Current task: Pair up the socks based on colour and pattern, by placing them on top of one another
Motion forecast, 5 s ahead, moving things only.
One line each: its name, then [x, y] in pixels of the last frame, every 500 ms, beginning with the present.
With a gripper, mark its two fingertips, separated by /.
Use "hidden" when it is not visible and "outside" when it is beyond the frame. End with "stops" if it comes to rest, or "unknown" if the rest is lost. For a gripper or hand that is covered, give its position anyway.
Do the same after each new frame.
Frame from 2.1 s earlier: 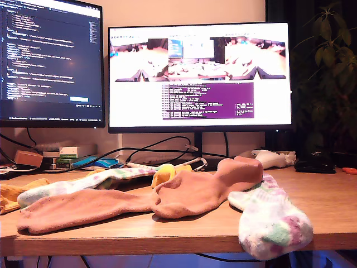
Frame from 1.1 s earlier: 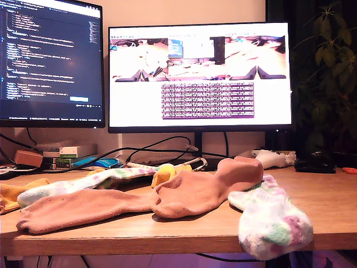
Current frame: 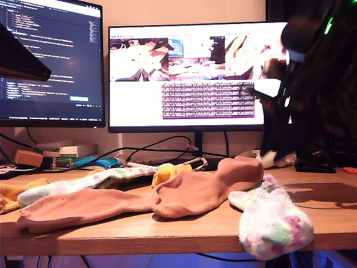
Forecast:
white tie-dye sock: [271, 216] [272, 216] [285, 214] [308, 202] [303, 199] stops
left gripper: [48, 79]/[51, 72] [48, 79]/[51, 72] [47, 80]/[50, 73] [46, 81]/[50, 74] [46, 83]/[49, 76] [54, 88]/[56, 82] [82, 103]/[85, 96] [124, 108]/[127, 102] [138, 140]/[152, 131] [149, 177]/[175, 164] [156, 175]/[182, 166]
right gripper: [261, 156]/[277, 161] [266, 188]/[275, 190] [275, 192]/[280, 193] [294, 186]/[299, 187] [290, 185]/[304, 187] [278, 163]/[294, 167] [250, 144]/[261, 147] [234, 141]/[239, 143] [251, 86]/[256, 89] [271, 26]/[276, 28] [269, 27]/[274, 29]

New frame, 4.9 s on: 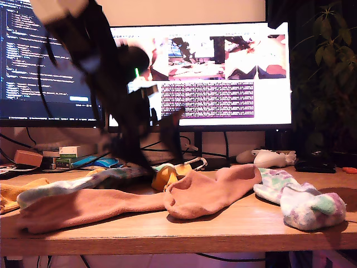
yellow sock: [171, 177] [172, 177] [174, 158] [160, 142] [137, 123] [85, 126] [45, 167] [42, 169] stops
left gripper: [154, 174]/[182, 163] [163, 182]/[181, 176] [173, 147]/[179, 144] [156, 123]/[159, 120] [132, 98]/[136, 96] [80, 103]/[85, 101] [10, 161]/[17, 160] [4, 165]/[11, 164] [1, 162]/[12, 161] [0, 155]/[17, 154] [39, 148]/[50, 148]
right gripper: [269, 27]/[274, 30] [267, 26]/[272, 29] [267, 26]/[272, 28] [267, 26]/[272, 28] [267, 26]/[272, 28] [267, 26]/[272, 28] [267, 26]/[272, 28] [262, 24]/[267, 26] [259, 23]/[264, 25] [257, 21]/[262, 24] [230, 55]/[234, 58]

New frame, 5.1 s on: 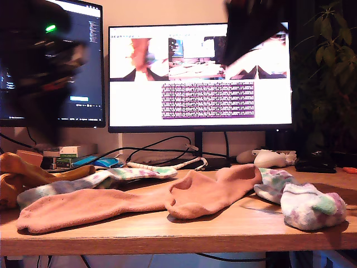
white tie-dye sock: [94, 182] [94, 182] [91, 182] [109, 160] [127, 119] [143, 76] [155, 59] [170, 60] [190, 71] [214, 92] [242, 103]
left gripper: [49, 146]/[58, 146] [91, 154]/[108, 152] [89, 177]/[99, 175] [113, 153]/[119, 151] [134, 98]/[138, 96] [150, 45]/[154, 42] [161, 21]/[164, 17] [164, 21]/[168, 18] [175, 42]/[179, 39] [204, 76]/[208, 74] [239, 87]/[242, 84]
right gripper: [224, 63]/[228, 66] [218, 73]/[223, 76] [218, 73]/[223, 76] [213, 68]/[218, 71] [191, 50]/[197, 53] [179, 48]/[186, 51] [174, 67]/[180, 70] [200, 82]/[204, 85] [232, 88]/[235, 91] [248, 93]/[252, 96] [261, 95]/[265, 98]

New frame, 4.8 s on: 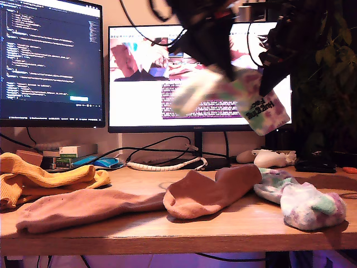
white tie-dye sock: [237, 98] [248, 110] [260, 136] [275, 165] [278, 170] [271, 146] [277, 127] [303, 96] [298, 133] [282, 163] [283, 165]
left gripper: [230, 82]/[234, 79] [251, 95]/[255, 92] [266, 113]/[270, 111] [267, 126]/[284, 122] [230, 109]/[247, 101] [196, 81]/[200, 79] [170, 61]/[174, 59] [148, 88]/[153, 85] [152, 83]/[156, 80] [136, 92]/[140, 88] [137, 92]/[142, 88]
right gripper: [259, 94]/[263, 97] [263, 97]/[267, 99] [273, 114]/[277, 116] [276, 124]/[280, 126] [274, 125]/[278, 127] [273, 89]/[277, 92] [280, 67]/[284, 69] [292, 3]/[296, 5] [266, 63]/[271, 66] [249, 120]/[255, 124] [269, 136]/[278, 139]

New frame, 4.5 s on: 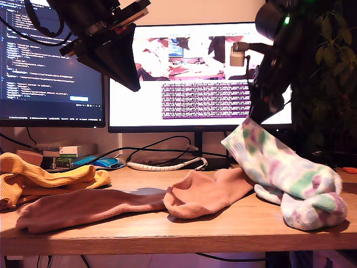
white tie-dye sock: [302, 200] [302, 200] [302, 200] [302, 200] [302, 200] [302, 200] [297, 201] [292, 201] stops
white tie-dye sock: [282, 163] [283, 165] [284, 168] [284, 169] [284, 169] [284, 169] [279, 169] [278, 165] [286, 168] [291, 178] [292, 180]
left gripper: [136, 92]/[140, 88] [137, 92]/[142, 88] [139, 92]/[144, 88] [144, 88]/[150, 84] [145, 87]/[150, 84] [146, 87]/[151, 83] [144, 89]/[149, 85] [120, 113]/[125, 110] [116, 137]/[121, 133] [146, 160]/[150, 156] [166, 184]/[171, 179]
right gripper: [249, 120]/[255, 124] [269, 136]/[278, 139] [288, 151]/[302, 154] [290, 143]/[307, 145] [314, 137]/[335, 138] [312, 157]/[338, 159] [307, 174]/[323, 176] [316, 159]/[322, 161] [319, 152]/[335, 162] [320, 138]/[332, 142] [330, 108]/[336, 111]

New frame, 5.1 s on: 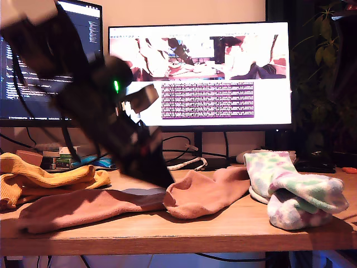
salmon pink sock: [210, 192] [203, 186] [196, 180] [195, 181] [201, 183] [200, 184] [202, 186] [206, 187] [209, 188] stops
salmon pink sock: [89, 208] [94, 202] [98, 196] [94, 197] [95, 197] [95, 197] [95, 196] stops
left gripper: [169, 189]/[174, 184] [158, 187]/[165, 182] [146, 185]/[156, 180] [142, 187]/[151, 181] [160, 181]/[170, 173] [160, 190]/[171, 180] [163, 195]/[174, 186] [169, 199]/[177, 192] [175, 203]/[181, 199] [177, 176]/[182, 173] [171, 176]/[186, 170]
right gripper: [332, 102]/[337, 104] [326, 97]/[330, 100] [319, 92]/[324, 95] [317, 92]/[322, 95] [315, 91]/[320, 94] [315, 91]/[319, 94] stops

